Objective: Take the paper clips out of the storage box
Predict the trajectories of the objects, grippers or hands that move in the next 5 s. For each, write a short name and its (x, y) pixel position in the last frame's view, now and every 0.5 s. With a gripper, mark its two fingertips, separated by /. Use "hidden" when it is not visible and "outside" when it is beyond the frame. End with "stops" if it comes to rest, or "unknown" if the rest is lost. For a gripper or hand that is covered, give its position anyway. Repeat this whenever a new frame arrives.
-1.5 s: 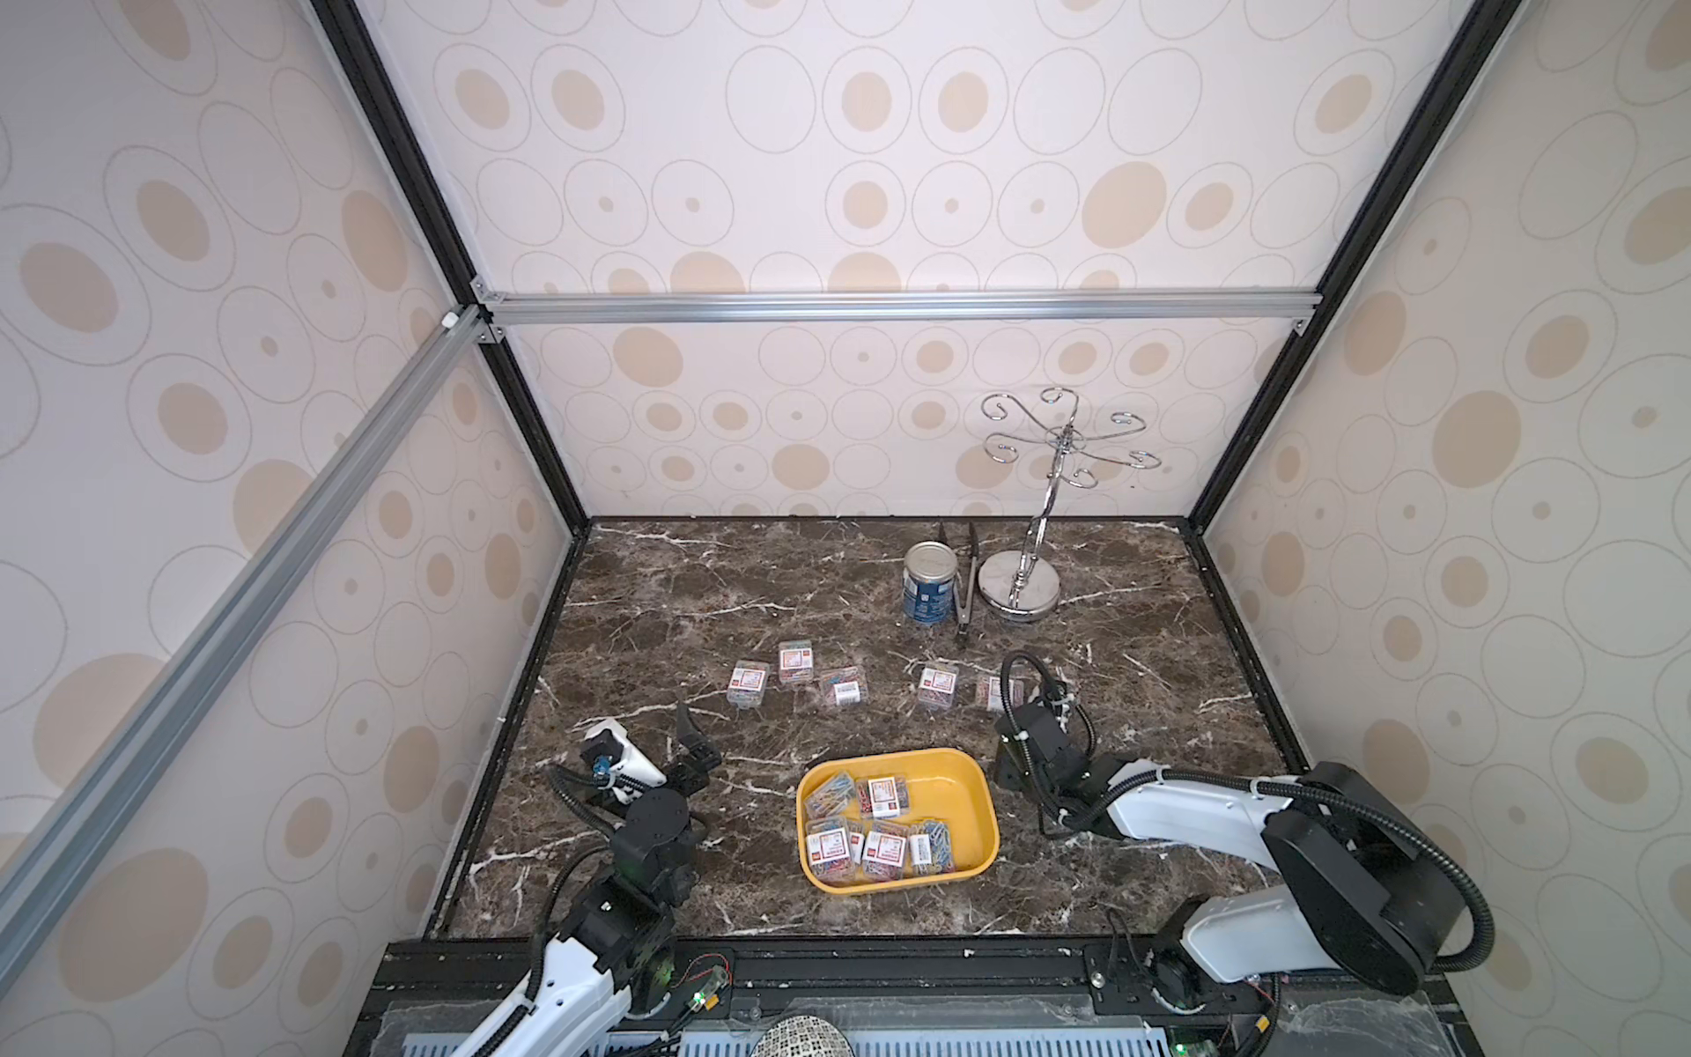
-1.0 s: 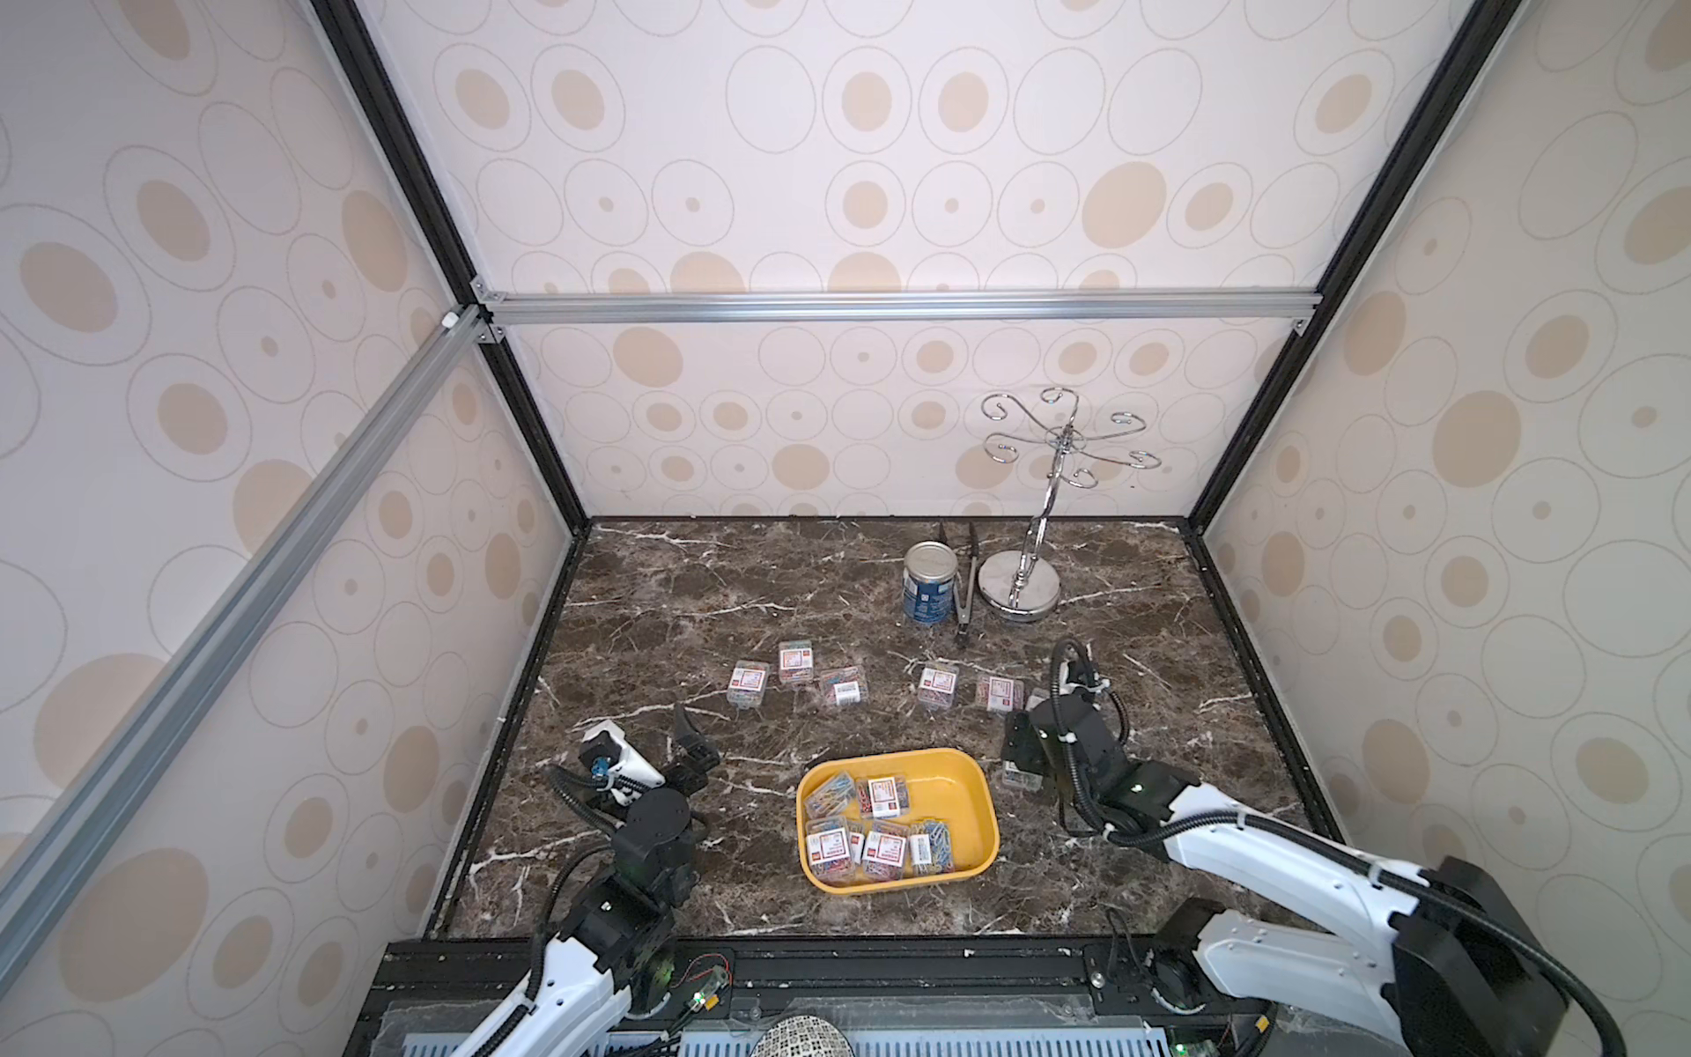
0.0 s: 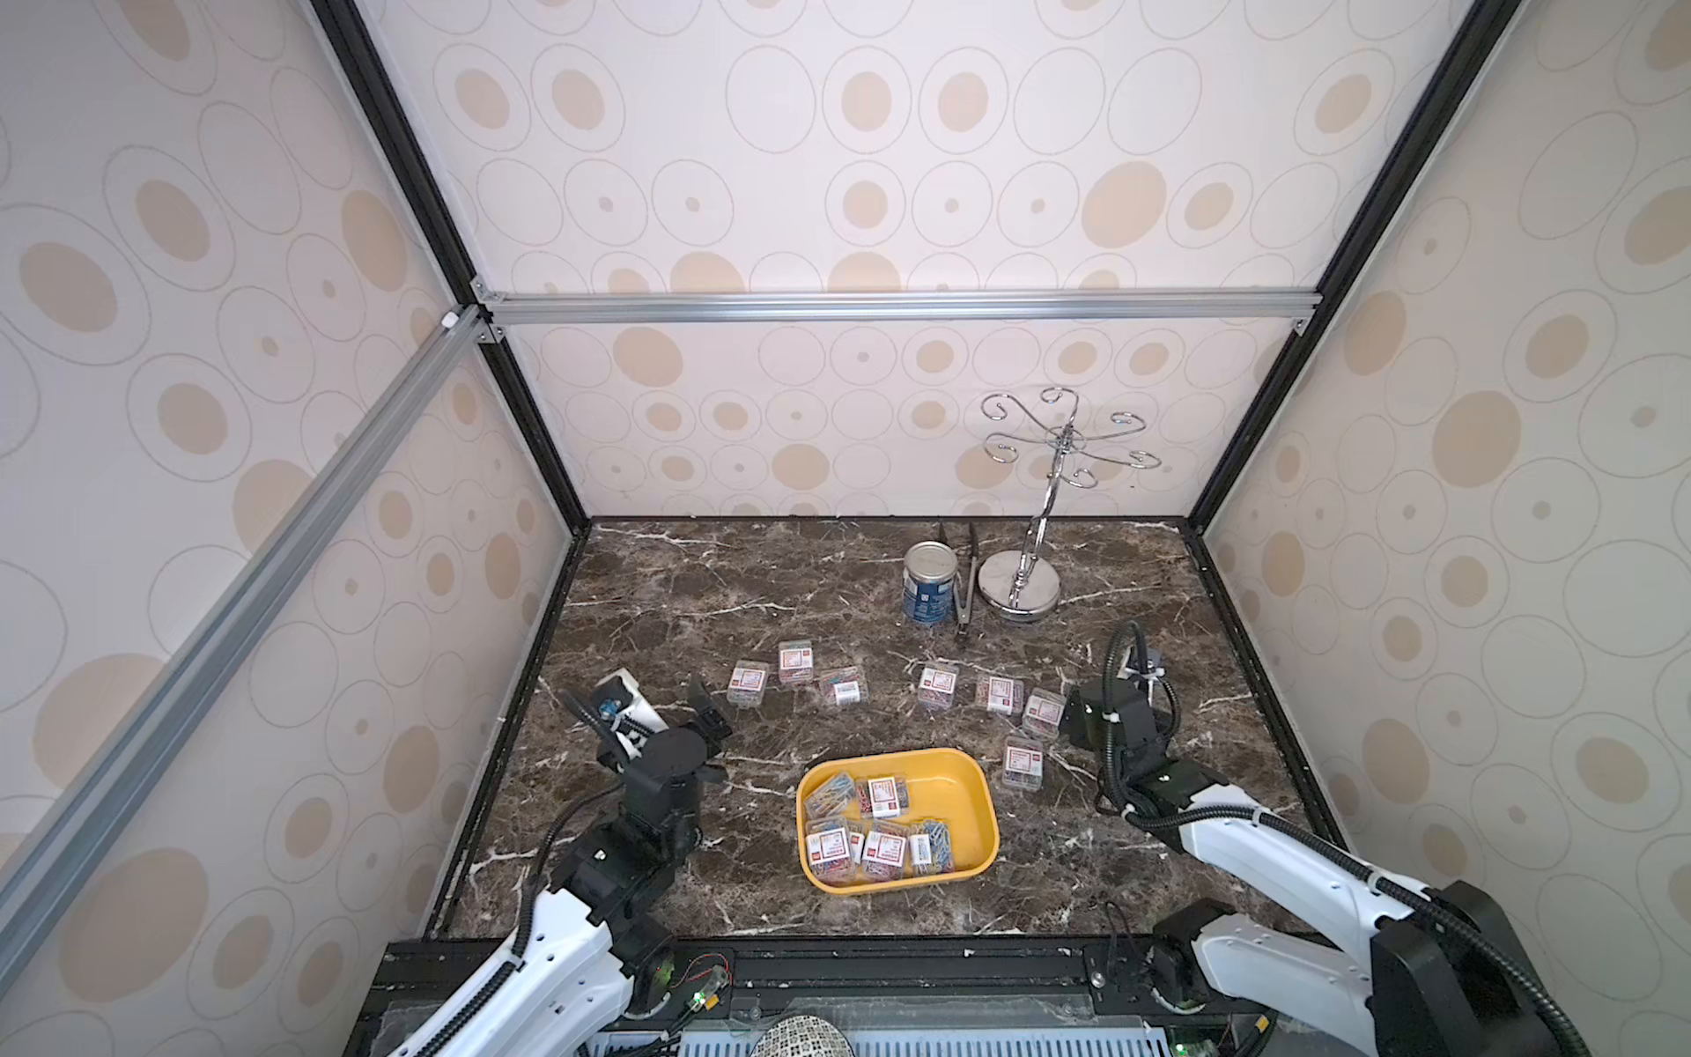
left gripper: (568, 703)/(698, 684) (669, 717)/(775, 700) (771, 731)/(853, 716) (872, 745)/(930, 732) (888, 780)/(947, 777) (895, 802)/(950, 807) (888, 806)/(938, 814) (888, 809)/(925, 819) (896, 790)/(935, 798) (879, 755)/(918, 759) (800, 719)/(839, 716)
right gripper: (1067, 719)/(1118, 713) (1067, 719)/(1118, 713) (1067, 719)/(1118, 713) (1067, 719)/(1118, 713) (1067, 719)/(1118, 713) (1067, 719)/(1118, 713) (1067, 719)/(1118, 713) (1067, 719)/(1118, 713) (1067, 719)/(1118, 713) (1053, 717)/(1105, 710) (997, 710)/(1054, 700)

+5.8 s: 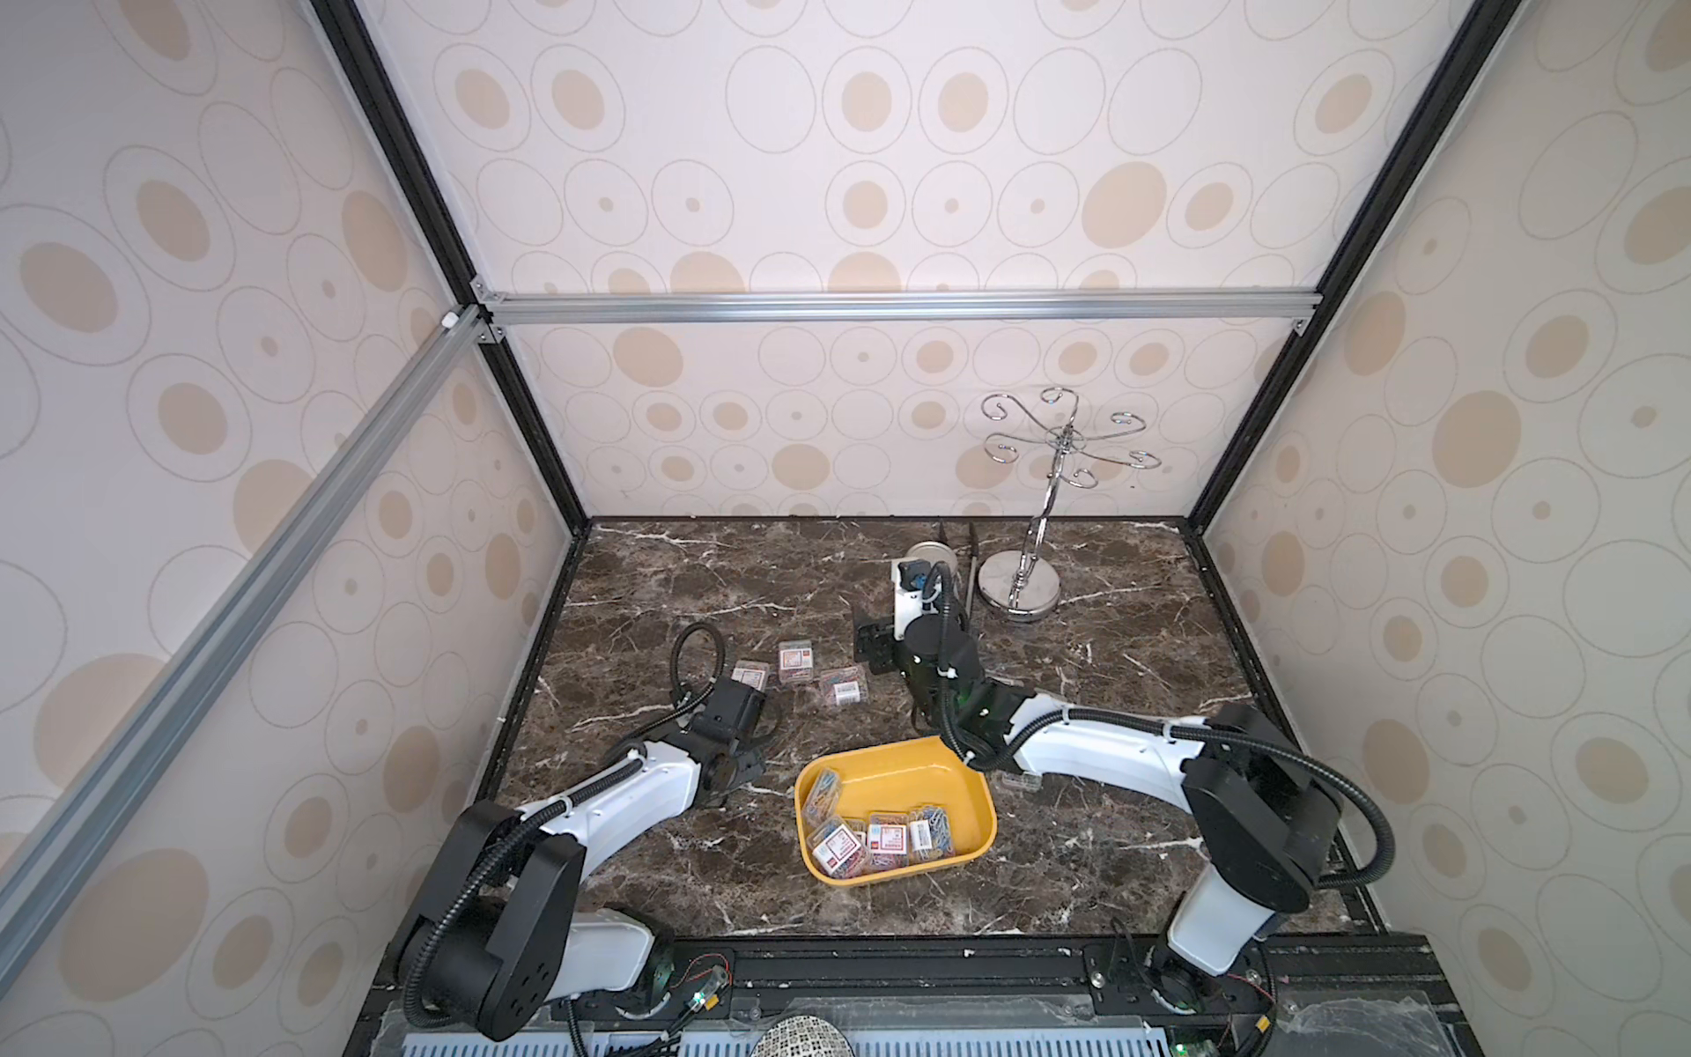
left gripper: (719, 761)/(761, 766) (717, 754)/(766, 755) (709, 746)/(770, 745) (693, 735)/(755, 729) (667, 730)/(731, 719) (636, 739)/(702, 726) (629, 740)/(693, 724) stops
right gripper: (859, 647)/(917, 634) (819, 636)/(879, 614) (795, 643)/(859, 613) (816, 648)/(879, 624) (862, 685)/(920, 669) (896, 766)/(949, 750) (846, 826)/(894, 803) (820, 826)/(861, 795) stops

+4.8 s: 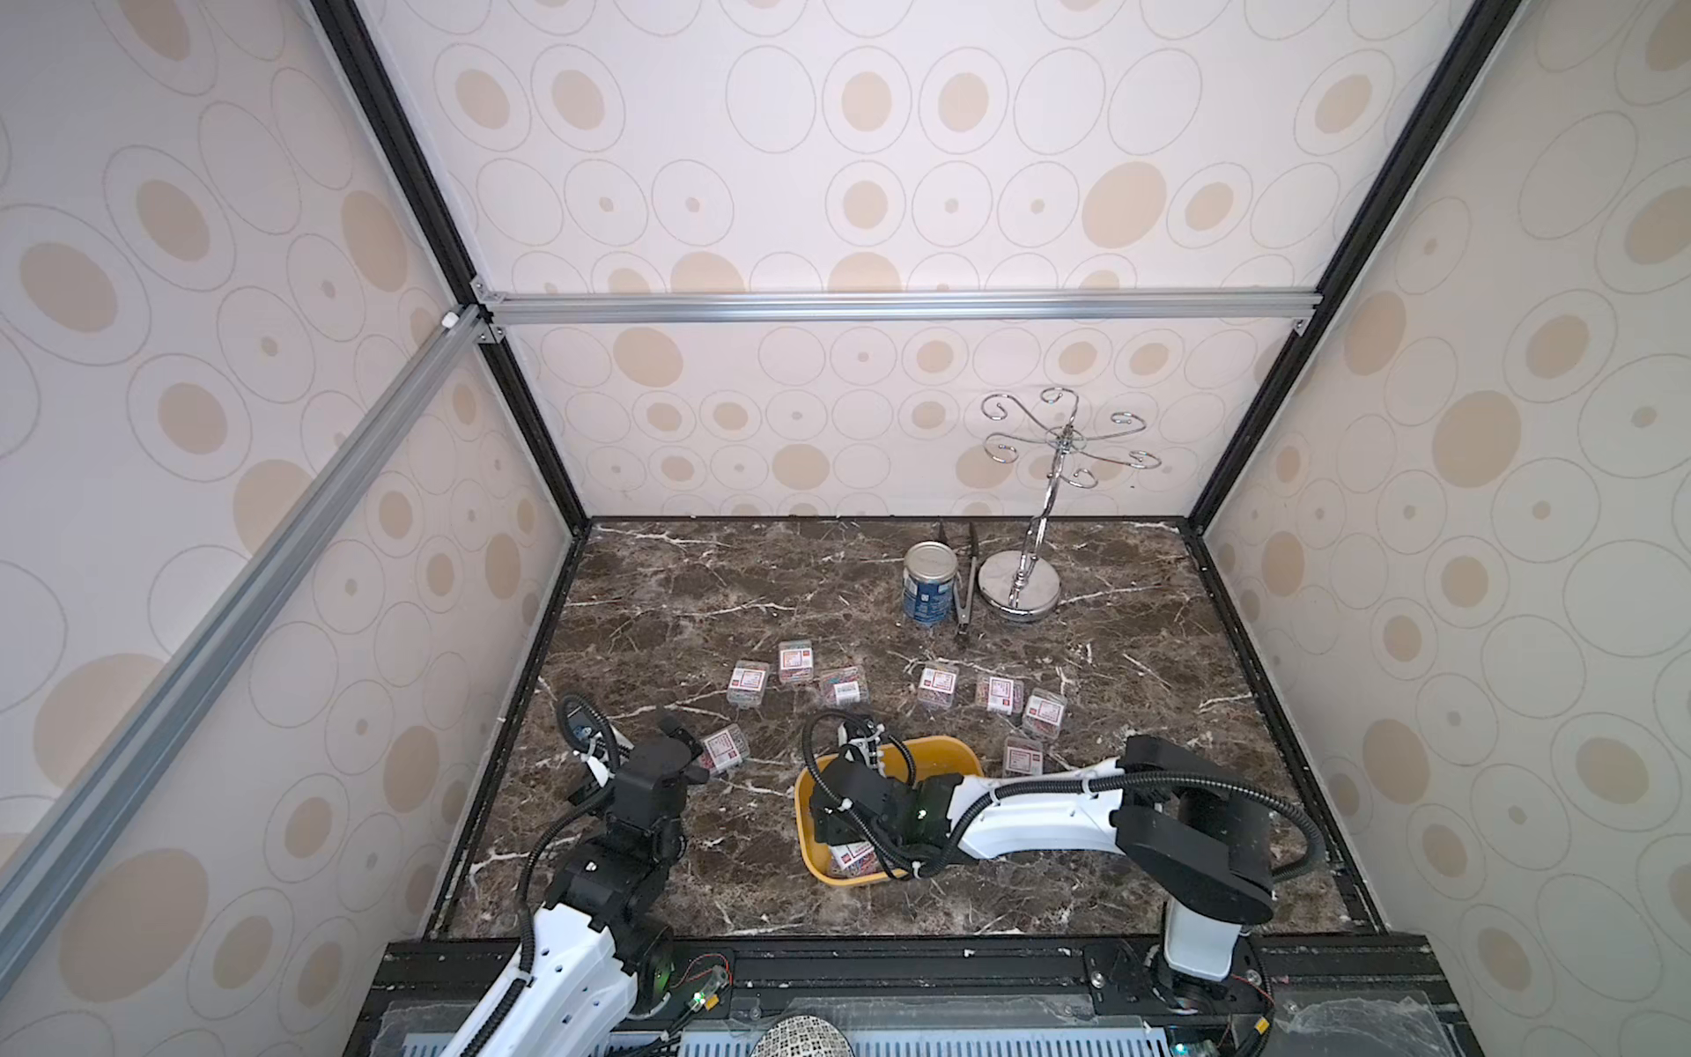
right gripper: (816, 824)/(851, 793) (824, 809)/(859, 785) (843, 795)/(883, 777) (853, 790)/(896, 772) (831, 811)/(867, 785) (815, 814)/(846, 788) (820, 799)/(853, 774) (825, 783)/(859, 759) (898, 764)/(934, 743) (1017, 743)/(1054, 727) (1051, 760)/(1090, 747)

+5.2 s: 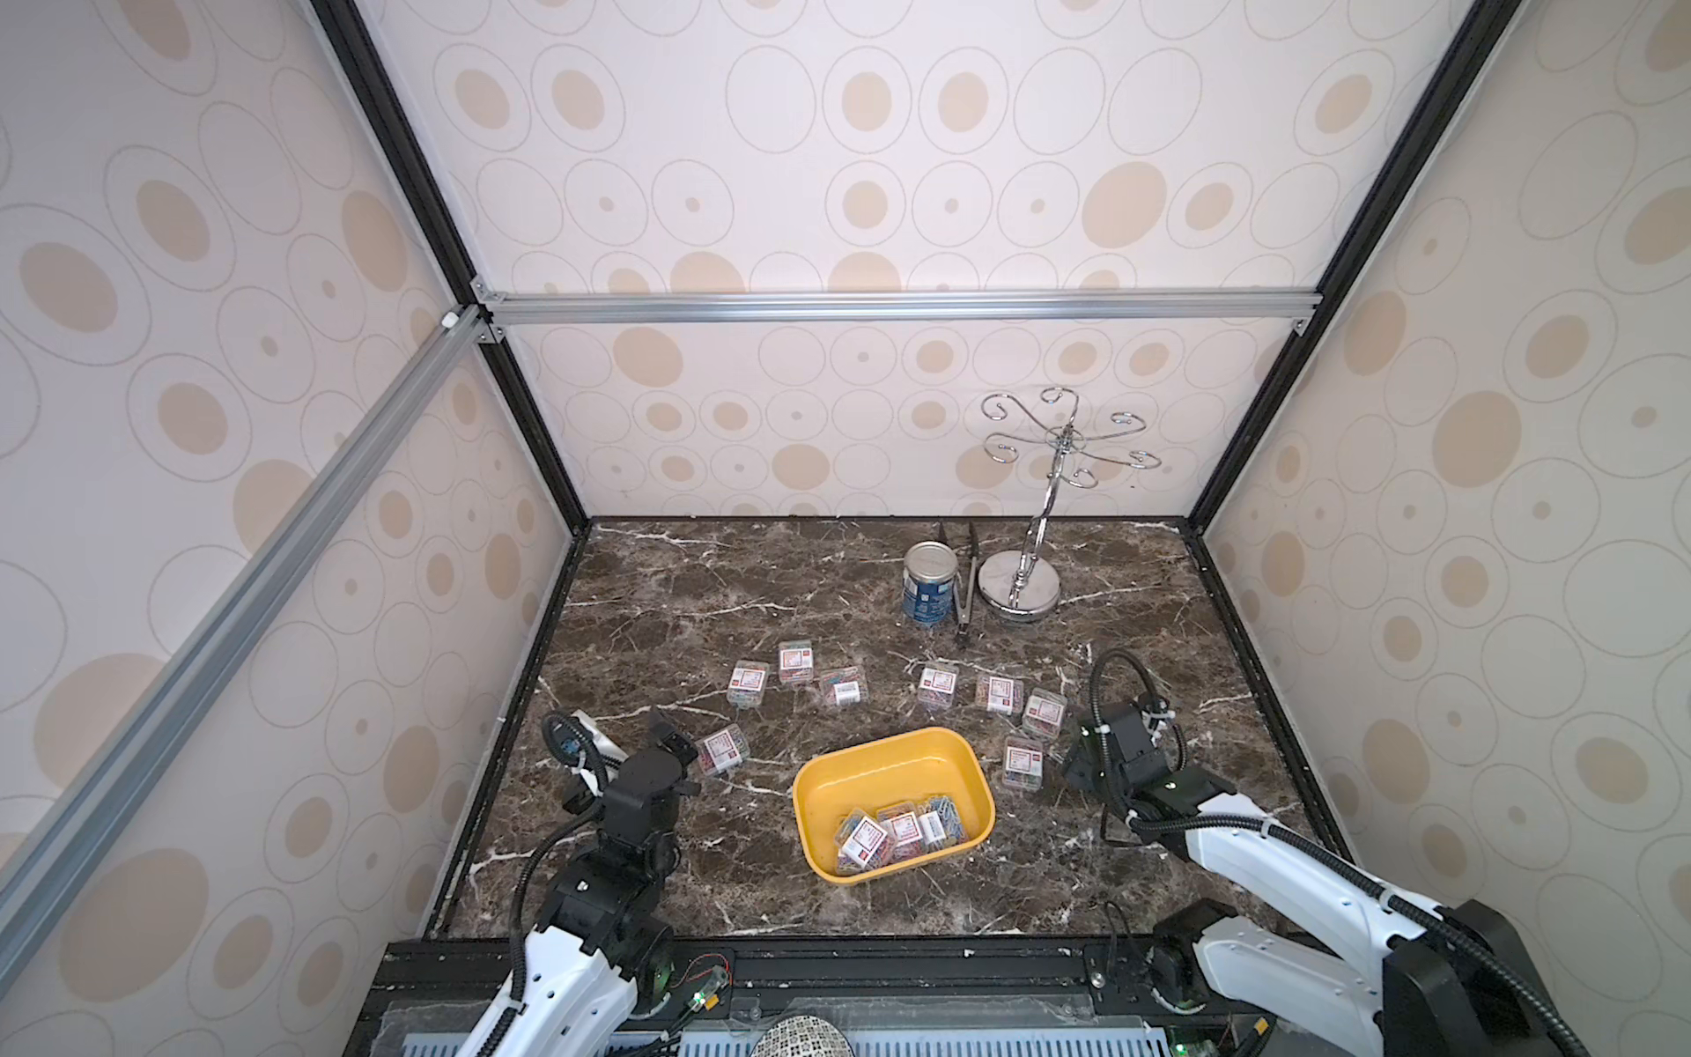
left gripper: (616, 748)/(682, 729) (616, 748)/(682, 729) (616, 748)/(682, 729) (616, 748)/(682, 729) (615, 748)/(682, 728) (605, 745)/(684, 724) (723, 782)/(781, 758) (826, 819)/(866, 792) (842, 852)/(882, 827) (852, 859)/(894, 844) (860, 859)/(900, 852)
right gripper: (1065, 766)/(1104, 756) (1041, 774)/(1083, 766) (1033, 782)/(1086, 774) (1043, 768)/(1099, 761) (994, 765)/(1051, 755) (901, 787)/(956, 772) (987, 745)/(1041, 735) (1061, 708)/(1114, 702) stops

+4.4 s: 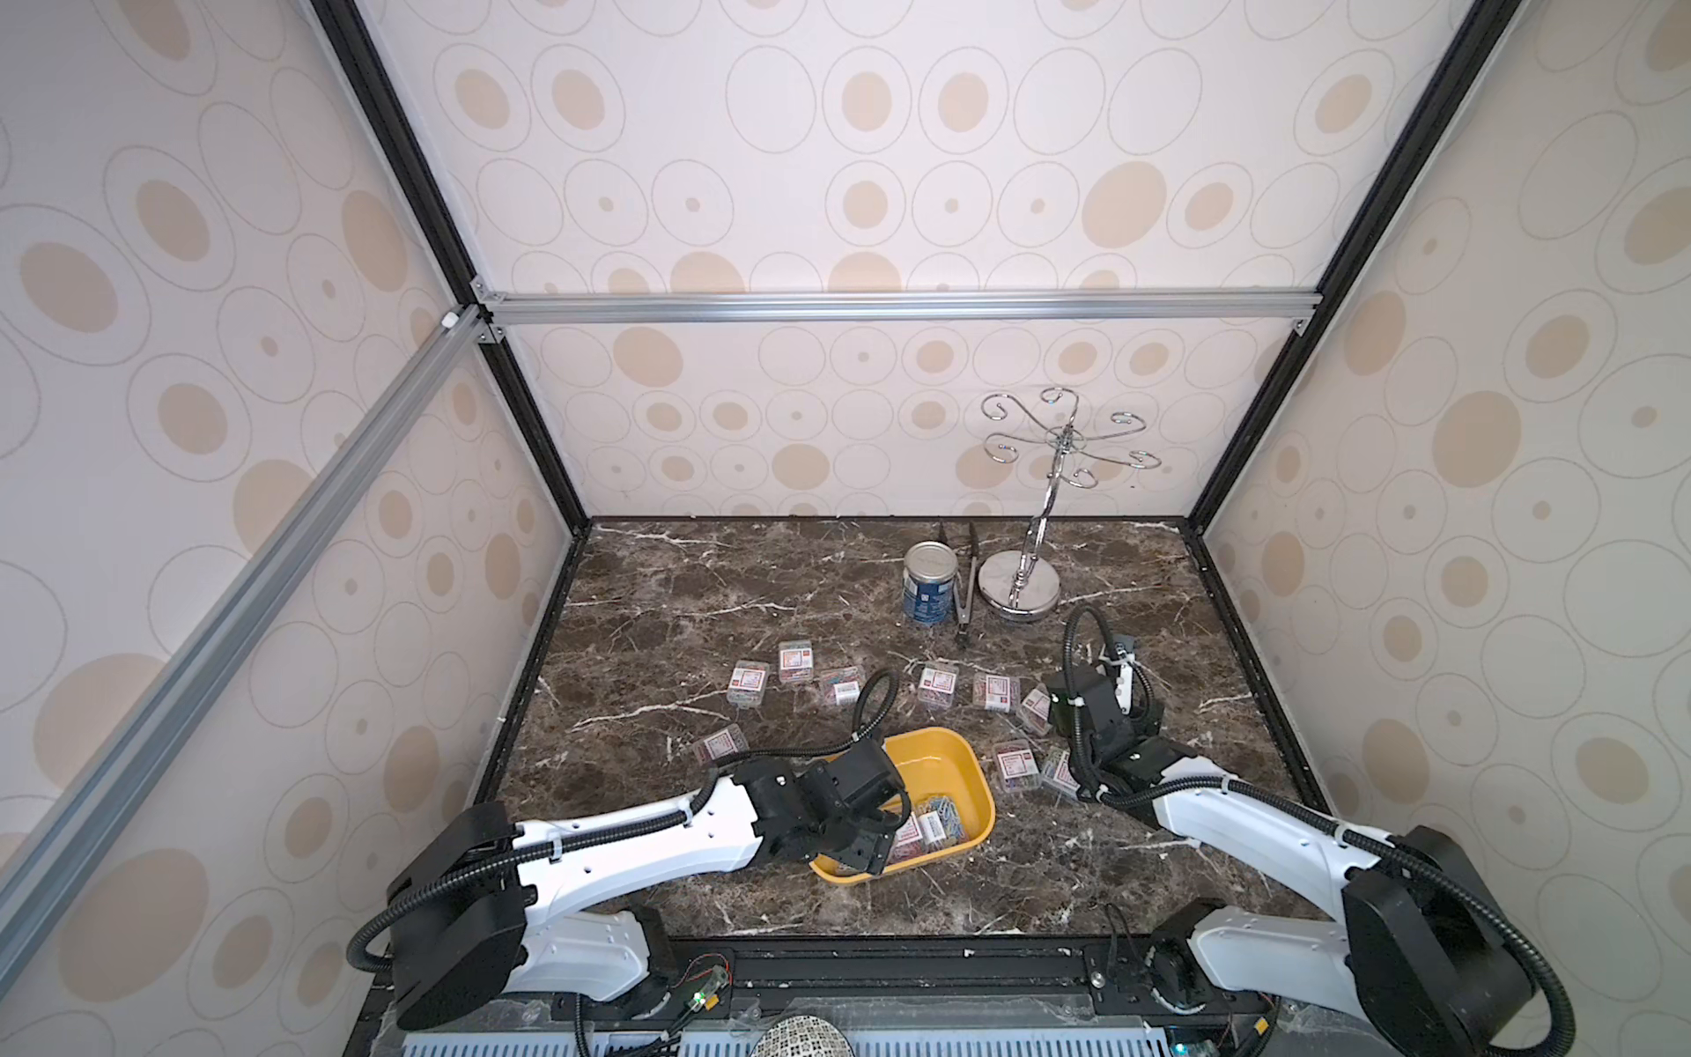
left gripper: (851, 859)/(893, 843) (859, 859)/(899, 851) (858, 849)/(899, 847) (852, 849)/(894, 852) (851, 856)/(891, 859) (853, 847)/(893, 850) (844, 814)/(884, 816) (799, 768)/(841, 768) (766, 756)/(808, 756) (753, 756)/(795, 756) (753, 753)/(795, 749)

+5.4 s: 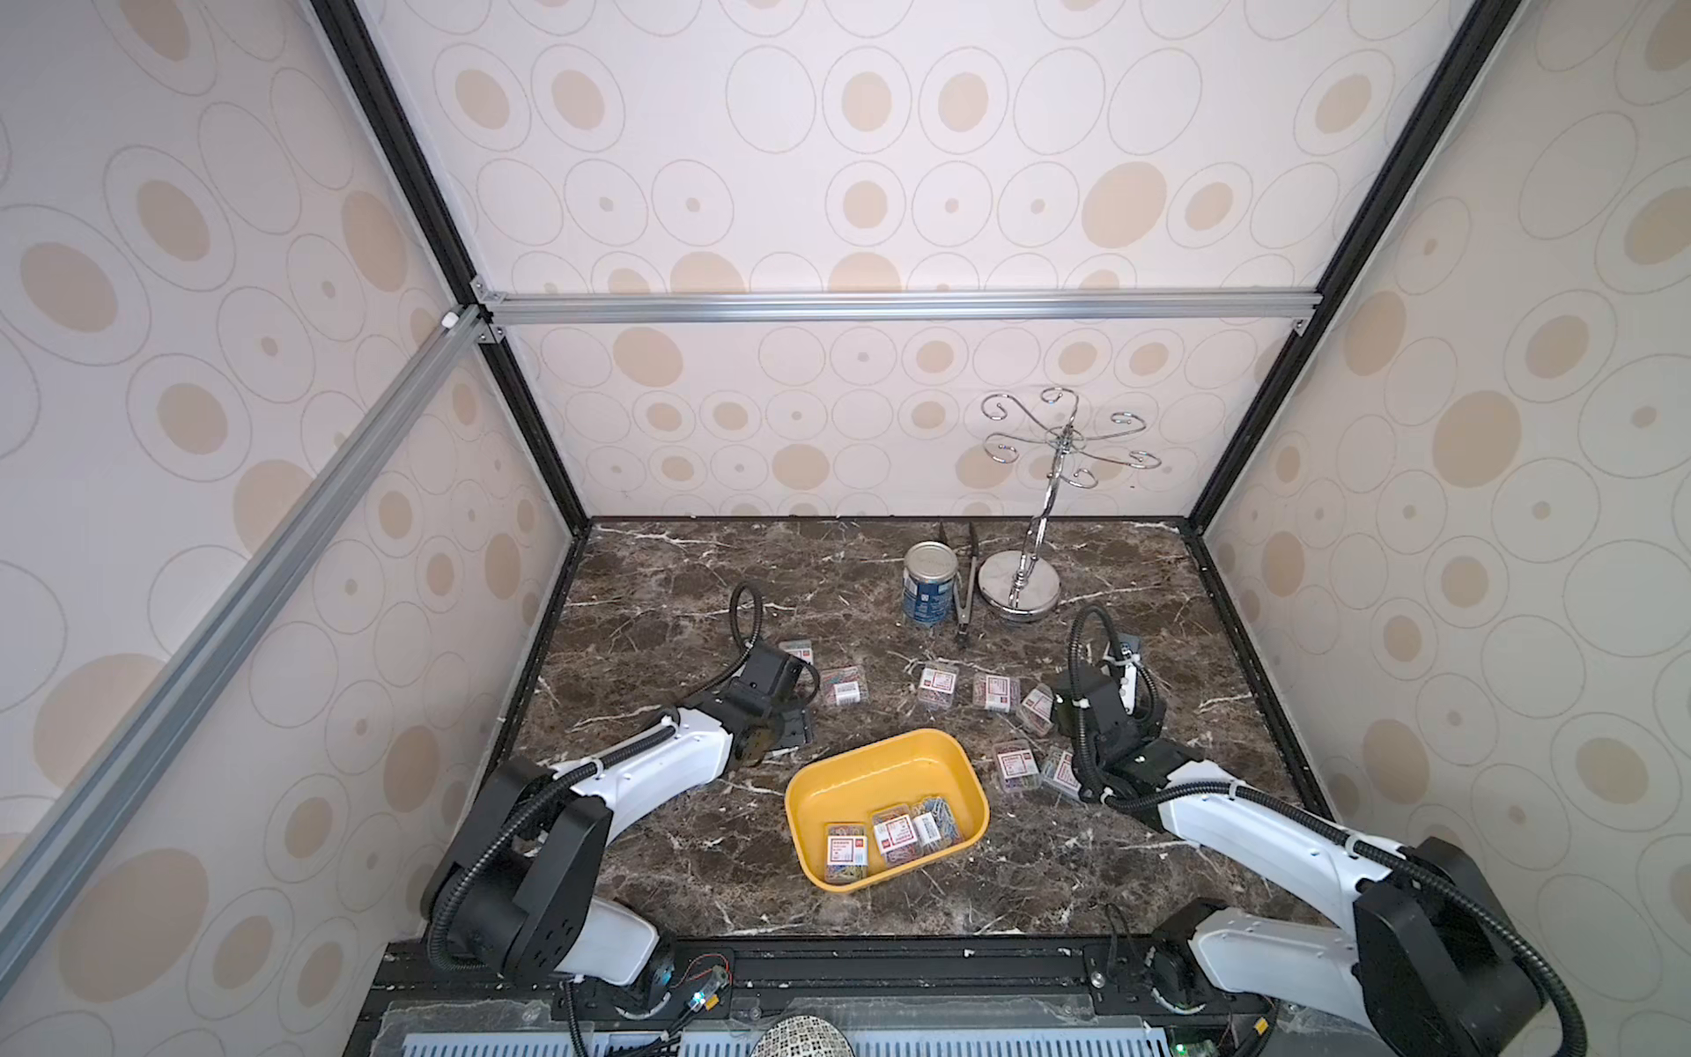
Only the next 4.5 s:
left gripper: (761, 748)/(803, 737) (754, 748)/(815, 733) (746, 714)/(807, 693) (686, 733)/(751, 724) (639, 739)/(721, 730) (591, 742)/(695, 725) (579, 744)/(688, 725) (568, 748)/(682, 729) (539, 774)/(673, 731) (523, 787)/(668, 732)
right gripper: (1054, 706)/(1107, 698) (1054, 706)/(1107, 698) (1054, 706)/(1107, 698) (1043, 703)/(1096, 691) (1003, 735)/(1058, 719) (903, 801)/(954, 781) (864, 830)/(913, 804) stops

